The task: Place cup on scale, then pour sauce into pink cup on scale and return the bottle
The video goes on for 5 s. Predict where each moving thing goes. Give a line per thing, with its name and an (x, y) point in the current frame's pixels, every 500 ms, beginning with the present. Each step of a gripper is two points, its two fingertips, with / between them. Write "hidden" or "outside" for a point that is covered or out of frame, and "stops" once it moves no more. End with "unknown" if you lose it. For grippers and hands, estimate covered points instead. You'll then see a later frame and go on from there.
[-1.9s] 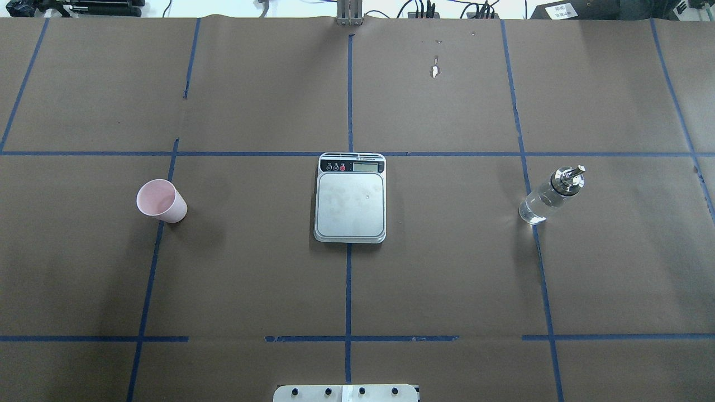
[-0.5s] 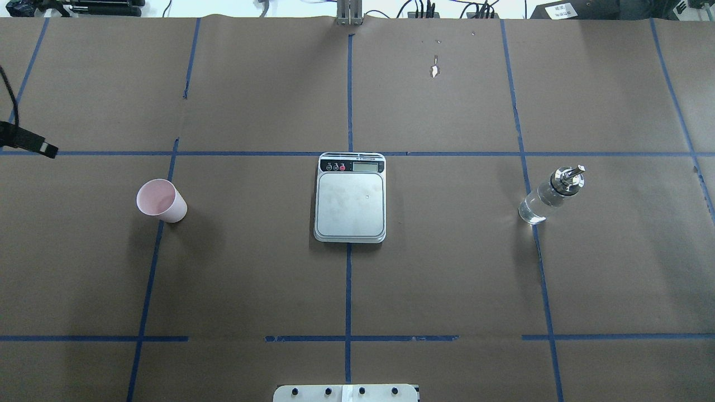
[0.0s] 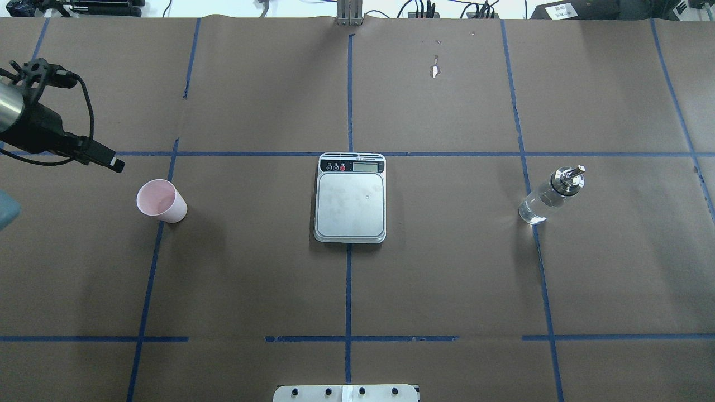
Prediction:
pink plastic cup: (162, 201) (162, 201) (164, 200) (167, 199) (183, 197) (254, 187) (316, 182) (351, 183) stops
robot's left gripper: (104, 168)/(134, 175) (114, 180)/(140, 186) (123, 187)/(148, 194) (137, 195)/(153, 199) (150, 191)/(152, 192) (211, 166)/(213, 166) (302, 180)/(304, 180) (332, 181)/(333, 181) (329, 183)/(331, 183) (319, 182)/(346, 182) (288, 168)/(325, 168)
robot's right gripper: outside outside outside outside outside outside outside outside outside outside (697, 141)/outside

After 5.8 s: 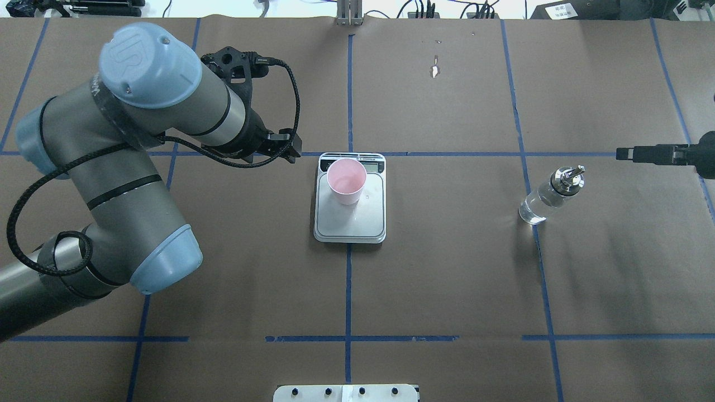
robot's left gripper: (253, 156)/(292, 157) (252, 156)/(292, 157) (253, 157)/(293, 157) (252, 157)/(293, 156) (252, 157)/(294, 156) (251, 156)/(294, 155) (246, 153)/(291, 152) (201, 128)/(246, 132) (165, 107)/(209, 114) (152, 101)/(197, 109) (150, 100)/(195, 109)
robot's right gripper: (614, 153)/(644, 153) (610, 201)/(633, 199) (572, 233)/(595, 223) (548, 239)/(574, 227) (549, 234)/(580, 224) (548, 232)/(582, 222) (548, 225)/(586, 216) (535, 217)/(574, 209) (533, 213)/(573, 206) (538, 209)/(579, 203) (535, 206)/(575, 201)

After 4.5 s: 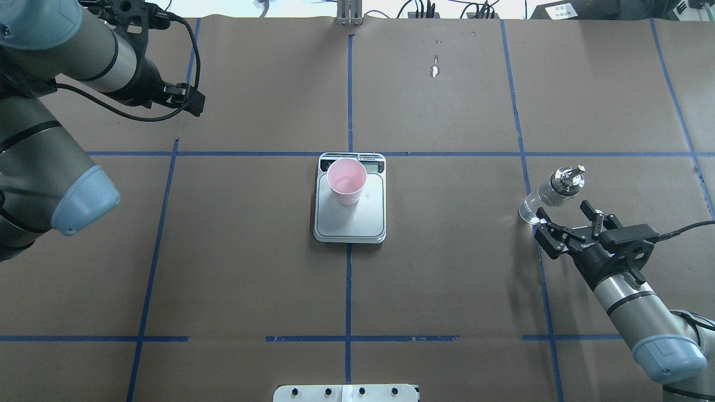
clear glass bottle with metal spout: (550, 197) (550, 197) (550, 197) (550, 197) (550, 197) (550, 197) (550, 197) (550, 195) (529, 184) (499, 168) (471, 156)
robot's left gripper: (152, 101)/(197, 110) (150, 100)/(195, 109) (150, 100)/(195, 109) (150, 100)/(194, 109) (150, 100)/(195, 108) (149, 99)/(194, 108) (149, 99)/(194, 108) (149, 98)/(194, 106) (148, 97)/(193, 105) (142, 96)/(187, 105) (121, 89)/(167, 100)
robot's right gripper: (538, 209)/(579, 203) (535, 207)/(575, 201) (528, 206)/(569, 201) (524, 206)/(564, 201) (527, 199)/(567, 194) (521, 196)/(561, 192) (521, 196)/(560, 192) (524, 193)/(552, 190) (523, 183)/(552, 180) (492, 166)/(522, 162) (439, 156)/(469, 150)

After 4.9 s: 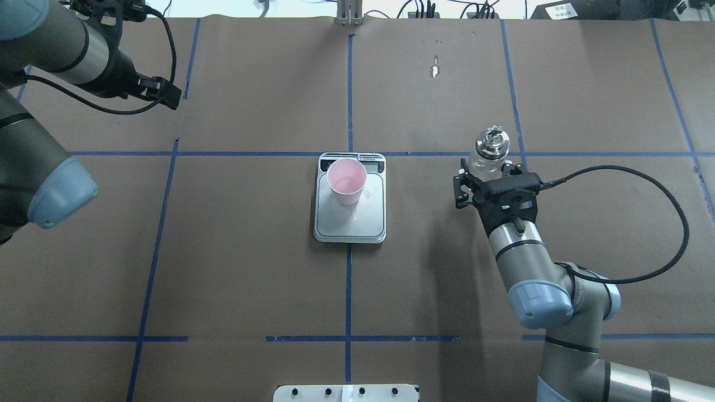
clear glass bottle with metal spout: (485, 161) (440, 145) (433, 139) (422, 137) (421, 143) (423, 144) (419, 149) (421, 154) (422, 157) stops
robot's left gripper: (124, 90)/(169, 101) (120, 88)/(166, 100) (120, 88)/(165, 99) (116, 86)/(161, 98) (81, 74)/(127, 90) (36, 70)/(82, 90) outside/(42, 91) outside/(19, 103) outside/(17, 112) stops
robot's right gripper: (450, 157)/(481, 151) (423, 149)/(454, 142) (416, 145)/(447, 138) (407, 144)/(438, 137) (411, 151)/(441, 141) (422, 148)/(448, 133) (419, 151)/(442, 134) (425, 156)/(445, 138) (428, 159)/(445, 140) stops

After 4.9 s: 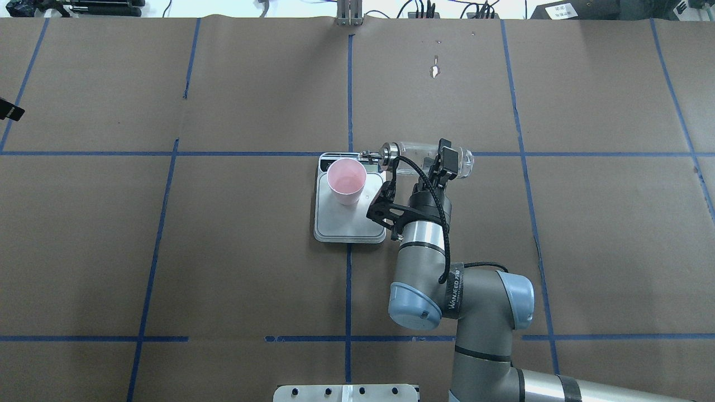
clear glass bottle with metal spout: (423, 160) (423, 159) (424, 157) (424, 156) (425, 155) (426, 154) (426, 151) (425, 152) (423, 159) (427, 163) (446, 162)
robot's right gripper: (432, 158)/(445, 139) (434, 157)/(445, 138) (437, 155)/(443, 135) (438, 152)/(441, 133) (439, 151)/(441, 131) (441, 147)/(441, 128) (440, 144)/(441, 125) (434, 149)/(445, 130) (426, 160)/(445, 144) (426, 168)/(451, 154) (437, 163)/(467, 154)

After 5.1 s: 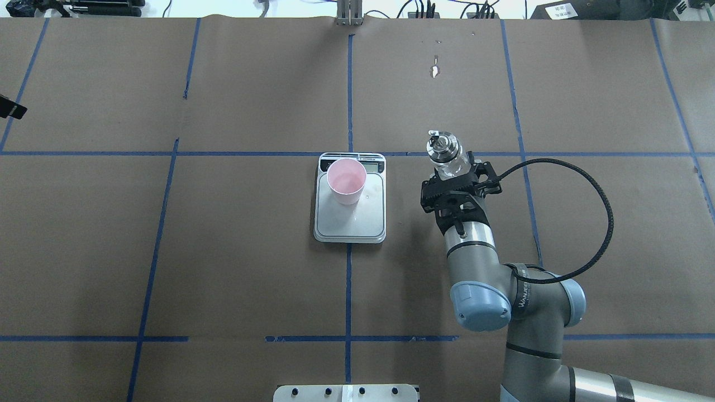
clear glass bottle with metal spout: (451, 162) (505, 171) (531, 183) (535, 188) (534, 188) stops
robot's left gripper: outside/(19, 109) outside/(17, 94) outside/(16, 90) outside/(16, 90) outside/(16, 89) outside/(16, 89) outside/(17, 88) outside/(17, 89) outside/(17, 90) outside/(16, 93) outside/(15, 96)
robot's right gripper: (450, 165)/(480, 157) (491, 171)/(521, 167) (508, 178)/(537, 175) (512, 182)/(540, 180) (511, 181)/(539, 179) (508, 184)/(548, 180) (502, 189)/(542, 185) (505, 216)/(546, 210) (541, 237)/(581, 228) (589, 237)/(627, 227) (682, 172)/outside

